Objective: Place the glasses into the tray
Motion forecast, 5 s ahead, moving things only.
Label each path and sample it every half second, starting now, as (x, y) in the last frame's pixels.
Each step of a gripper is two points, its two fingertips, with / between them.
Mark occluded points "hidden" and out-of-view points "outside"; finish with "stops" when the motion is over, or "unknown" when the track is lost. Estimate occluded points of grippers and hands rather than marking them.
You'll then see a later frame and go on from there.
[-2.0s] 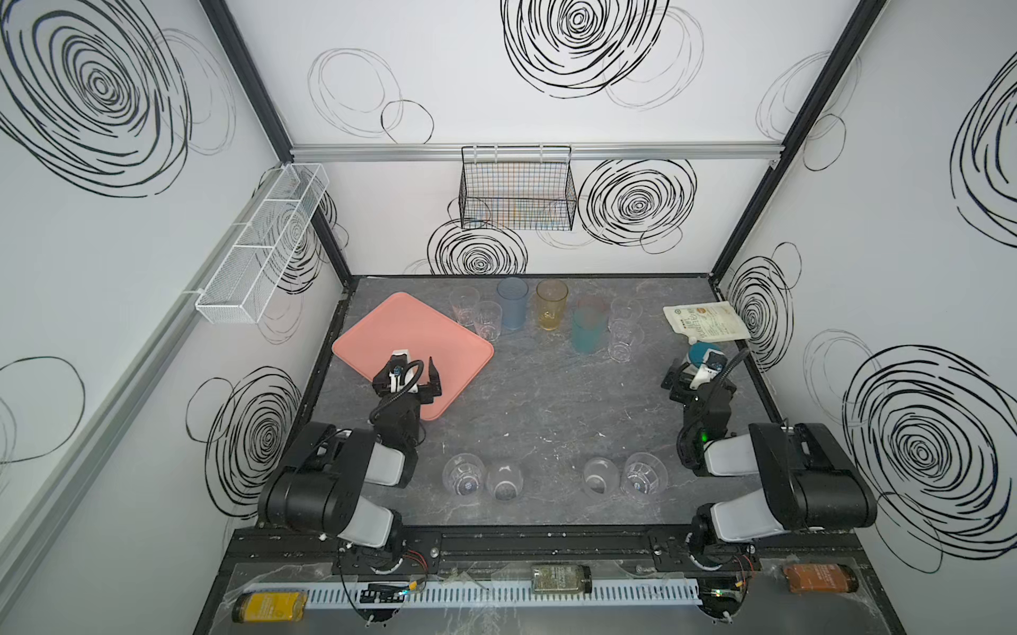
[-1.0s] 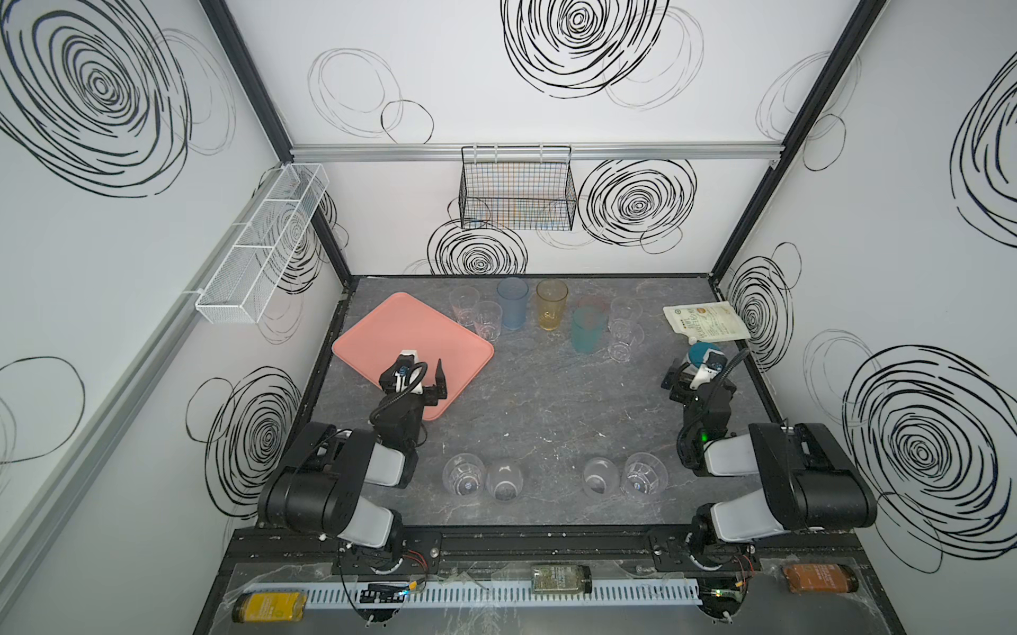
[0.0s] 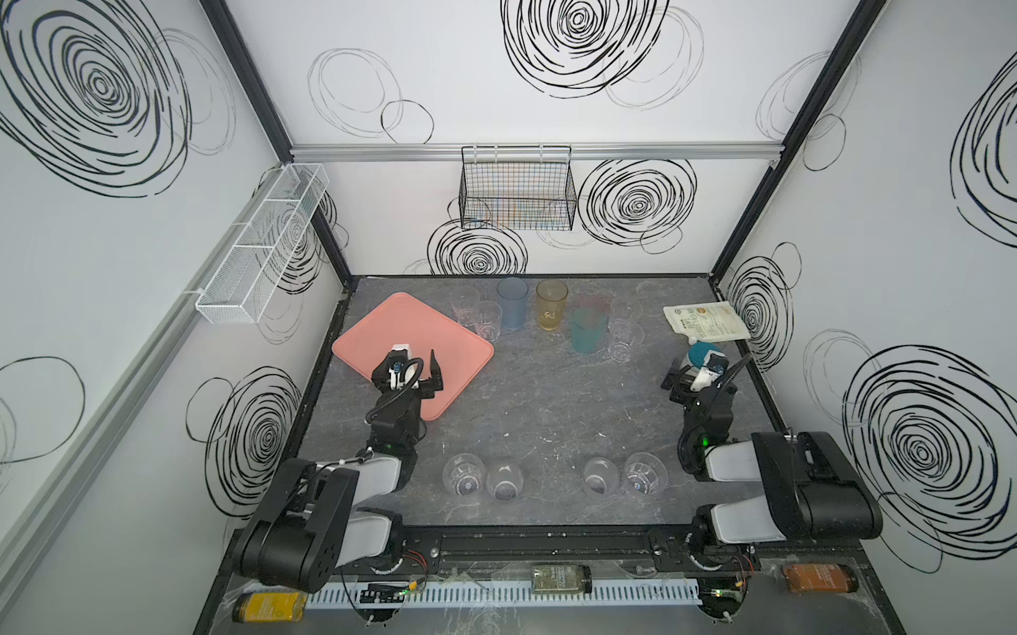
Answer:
pink tray: (413, 354) (413, 354) (413, 354) (413, 354) (413, 354) (415, 356) (423, 367) (433, 376) (435, 378) (440, 379) (466, 386)
robot's left gripper: (393, 355)/(433, 353) (397, 323)/(439, 319) (405, 316)/(440, 307) (435, 361)/(470, 351) (428, 407)/(462, 392) (444, 415)/(476, 403) (470, 423)/(500, 412) (494, 408)/(522, 400) (421, 382)/(451, 368) (413, 396)/(445, 381) (413, 396)/(445, 381)
robot's right gripper: (673, 359)/(713, 370) (679, 325)/(721, 339) (641, 324)/(669, 336) (641, 336)/(666, 350) (591, 359)/(616, 365) (581, 362)/(606, 367) (578, 369)/(599, 375) (563, 376)/(585, 383) (506, 382)/(528, 384) (505, 386)/(515, 387) (539, 384)/(543, 384)

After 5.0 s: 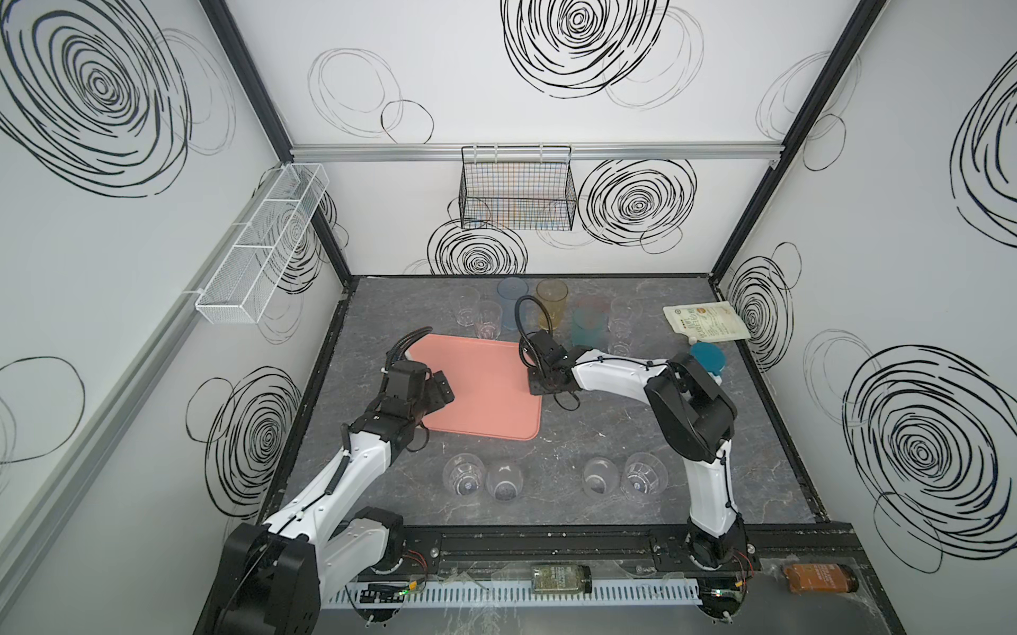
pink tray: (466, 386) (512, 391) (529, 392) stops
robot's left gripper: (413, 396)/(445, 381) (416, 396)/(448, 382) (419, 398)/(451, 384) (418, 393)/(451, 380) (413, 380)/(448, 369) (425, 395)/(460, 385) (433, 386)/(472, 380) (463, 317)/(494, 315) (483, 285)/(505, 284) (492, 285)/(509, 284) (497, 287)/(511, 288)
robot's right gripper: (538, 384)/(543, 384) (579, 379)/(584, 378) (595, 380)/(601, 376) (581, 382)/(595, 374) (566, 371)/(583, 366) (566, 376)/(582, 372) (566, 369)/(582, 366) (553, 369)/(568, 366) (562, 360)/(576, 358) (559, 363)/(572, 362) (557, 368)/(571, 367)

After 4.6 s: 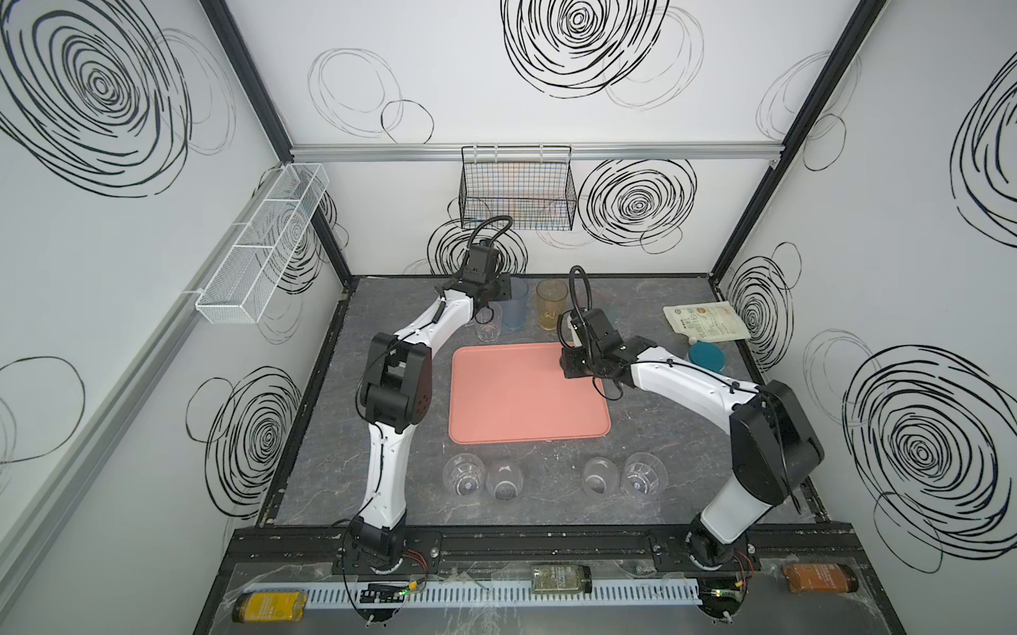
blue glass: (512, 305) (513, 304) (514, 304) (515, 302) (515, 294) (515, 286) (495, 305) (478, 343) (476, 374) stops
robot's left gripper: (493, 285)/(510, 284) (497, 287)/(510, 288) (499, 286)/(507, 287) (500, 286)/(505, 286) (502, 288)/(503, 288) (498, 278)/(500, 278) (472, 281)/(474, 281) (458, 338)/(460, 338) (459, 366)/(460, 366) (458, 353)/(469, 355) (414, 331)/(439, 325)
robot's right gripper: (559, 363)/(572, 362) (556, 369)/(570, 368) (546, 365)/(560, 363) (537, 355)/(550, 354) (536, 355)/(550, 353) (537, 354)/(550, 353) (540, 344)/(554, 343) (532, 357)/(546, 356) (516, 378)/(529, 376) (502, 390)/(515, 386) (486, 398)/(502, 391)

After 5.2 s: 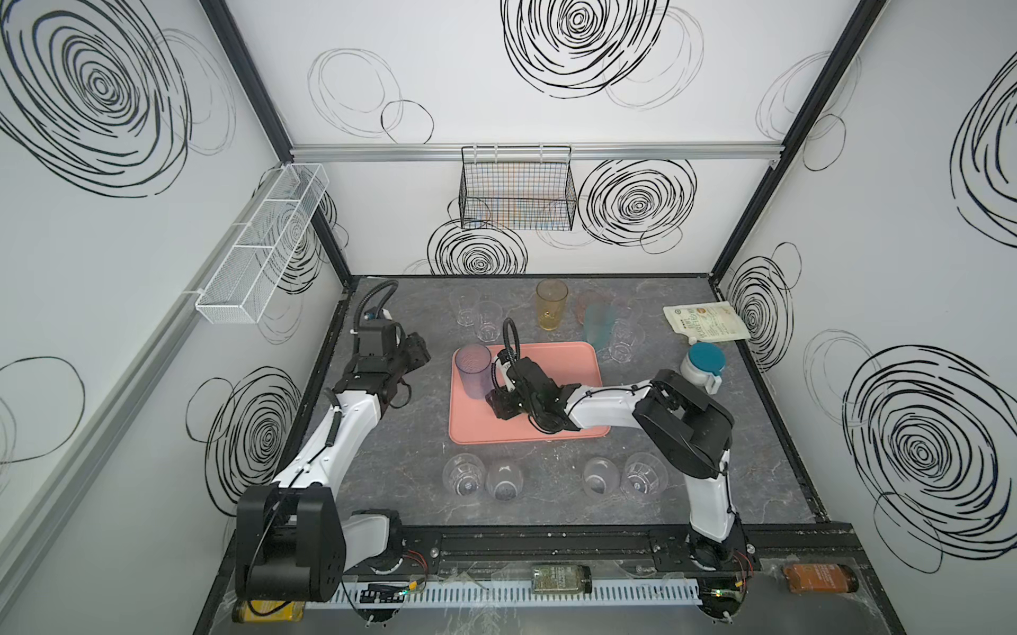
blue glass: (475, 370) (467, 361) (463, 348) (464, 343) (464, 343) (464, 343) hidden hidden (464, 343) stops
amber glass: (551, 305) (551, 305) (551, 305) (551, 305) (551, 305) (551, 305) (551, 305) (553, 305) (554, 303) (555, 316) (527, 360)
robot's left gripper: (403, 353)/(425, 342) (410, 375)/(430, 362) (415, 379)/(434, 365) (414, 378)/(432, 365) (401, 351)/(425, 339) (457, 325)/(489, 328) (480, 326)/(510, 333) (478, 329)/(509, 336) (464, 324)/(496, 329) (438, 331)/(471, 334) (411, 344)/(444, 340)
robot's right gripper: (485, 400)/(502, 394) (475, 389)/(490, 383) (473, 373)/(488, 369) (474, 369)/(489, 365) (499, 356)/(515, 354) (565, 290)/(579, 293) (558, 290)/(570, 293) (567, 291)/(570, 291) (570, 292)/(571, 292) (571, 295)/(572, 295) (543, 352)/(544, 352)

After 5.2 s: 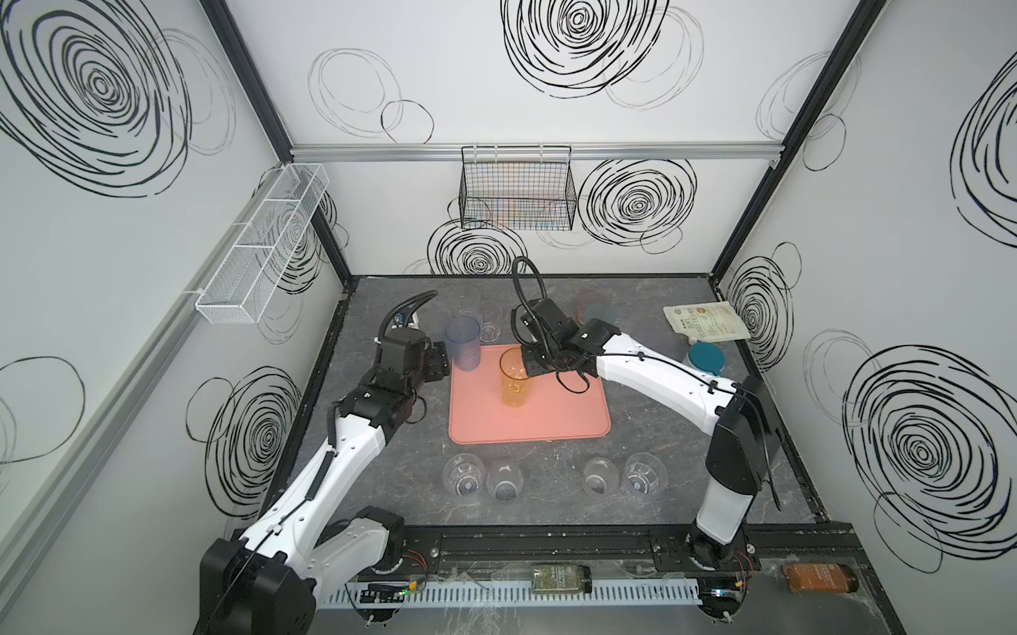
amber glass: (516, 376) (469, 376) stops
teal glass: (599, 325) (599, 325) (599, 325) (599, 325) (599, 325) (599, 325) (599, 325) (599, 325) (599, 325) (590, 310) (551, 348)
robot's left gripper: (408, 352)/(441, 346) (398, 352)/(432, 345) (402, 359)/(435, 352) (406, 361)/(438, 353) (405, 360)/(437, 352) (472, 341)/(505, 348) (512, 345)/(542, 354) (520, 349)/(548, 359) (527, 353)/(554, 364) (520, 331)/(550, 343) (453, 339)/(496, 351)
robot's right gripper: (529, 361)/(531, 360) (484, 360)/(486, 360) (478, 357)/(479, 357) (472, 357)/(480, 355) (480, 354)/(497, 353) (581, 311)/(597, 314) (609, 303)/(623, 307) (609, 313)/(618, 315) (610, 317)/(612, 317) (602, 301)/(603, 301) (565, 340)/(566, 340)

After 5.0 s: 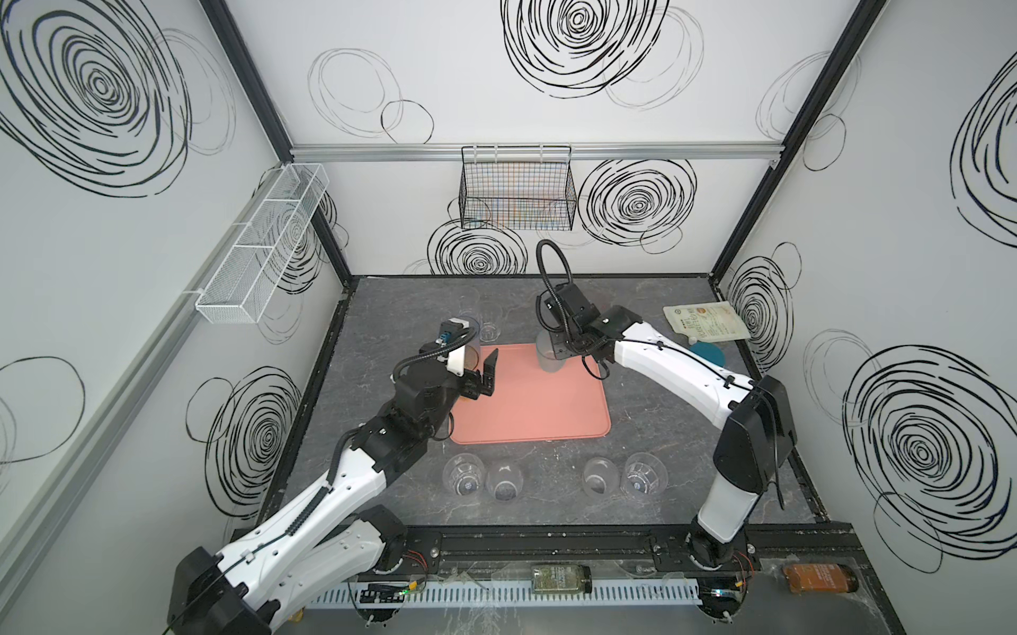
teal glass: (551, 348) (510, 402) (477, 410) (466, 410) stops
robot's left gripper: (454, 339)/(496, 351) (417, 367)/(459, 368) (403, 370)/(446, 369) (401, 370)/(444, 369) (402, 370)/(445, 368) (402, 369)/(445, 368) (402, 352)/(446, 352) (427, 336)/(467, 339) (393, 349)/(429, 335) (373, 367)/(406, 344) (374, 368)/(407, 345)
robot's right gripper: (565, 340)/(566, 339) (523, 389)/(524, 389) (490, 399)/(491, 399) (477, 400)/(478, 399) (473, 401)/(475, 400) (467, 402)/(480, 395) (485, 375)/(502, 368) (514, 397)/(529, 391) (489, 429)/(503, 418) (465, 463)/(476, 449) (468, 460)/(472, 455)

